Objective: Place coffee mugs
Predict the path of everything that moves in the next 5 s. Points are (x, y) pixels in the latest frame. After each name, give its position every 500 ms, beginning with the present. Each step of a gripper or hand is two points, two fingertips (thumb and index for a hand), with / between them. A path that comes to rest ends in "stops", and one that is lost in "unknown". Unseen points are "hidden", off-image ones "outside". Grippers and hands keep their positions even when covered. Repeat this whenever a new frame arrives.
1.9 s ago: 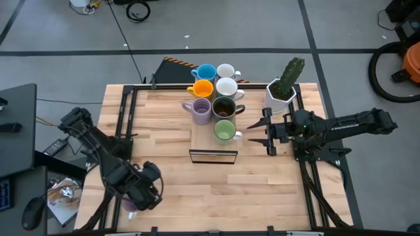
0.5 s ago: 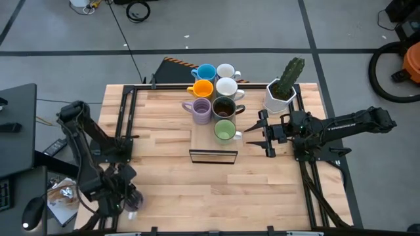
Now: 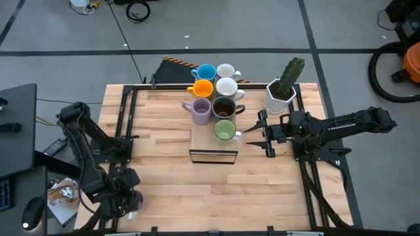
purple mug with white handle: (133, 203) (133, 203) (141, 198) (151, 190) (163, 182) (166, 178) stops
robot's left gripper: (133, 188)/(136, 194) (134, 190)/(136, 195) (144, 187)/(144, 187) (155, 179)/(155, 179) (167, 173)/(167, 173) (171, 169)/(171, 171) (173, 166)/(170, 172) (174, 165)/(172, 173) (167, 164)/(168, 173) (148, 190)/(154, 195) (148, 193)/(154, 196)

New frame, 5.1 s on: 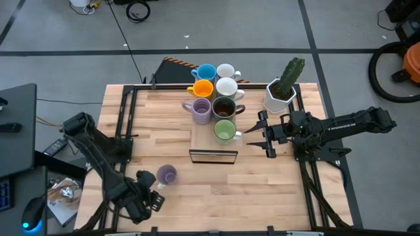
purple mug with white handle: (167, 176) (167, 176) (167, 176) (168, 176) (169, 174) (169, 168) (167, 159) (169, 150) (173, 139) (179, 130) (190, 130)
robot's left gripper: (149, 193)/(156, 197) (155, 187)/(161, 192) (159, 182)/(164, 187) (161, 183)/(163, 185) (160, 181)/(161, 182) (159, 172)/(159, 174) (157, 162)/(158, 164) (157, 155)/(156, 157) (161, 145)/(161, 147) (169, 129)/(169, 131) (180, 127)/(179, 129)
robot's right gripper: (246, 144)/(244, 133) (246, 144)/(244, 133) (247, 145)/(244, 134) (247, 145)/(244, 134) (247, 146)/(244, 135) (247, 151)/(244, 141) (247, 152)/(244, 141) (244, 141)/(243, 131) (243, 139)/(243, 130) stops

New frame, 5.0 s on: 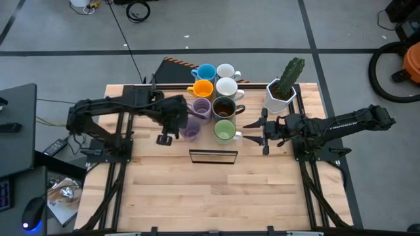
purple mug with white handle: (190, 130) (196, 131) (201, 132) stops
robot's left gripper: (180, 127)/(179, 129) (188, 131)/(188, 133) (192, 130)/(191, 132) (191, 130)/(190, 132) (191, 128)/(190, 135) (189, 125)/(187, 134) (179, 117)/(179, 126) (172, 118)/(173, 127) (170, 122)/(171, 131) (165, 123)/(166, 132) (163, 124)/(164, 132)
robot's right gripper: (243, 136)/(243, 128) (243, 135)/(243, 126) (243, 135)/(243, 126) (243, 136)/(243, 127) (243, 137)/(243, 128) (243, 137)/(243, 128) (245, 137)/(245, 128) (250, 133)/(250, 124) (258, 129)/(259, 120) (269, 121)/(270, 113) (267, 118)/(269, 112)

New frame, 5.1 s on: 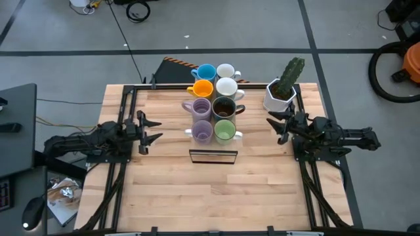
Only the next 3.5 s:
human hand: outside outside outside outside outside outside (12, 218)/(26, 214) (16, 219)/(26, 203)

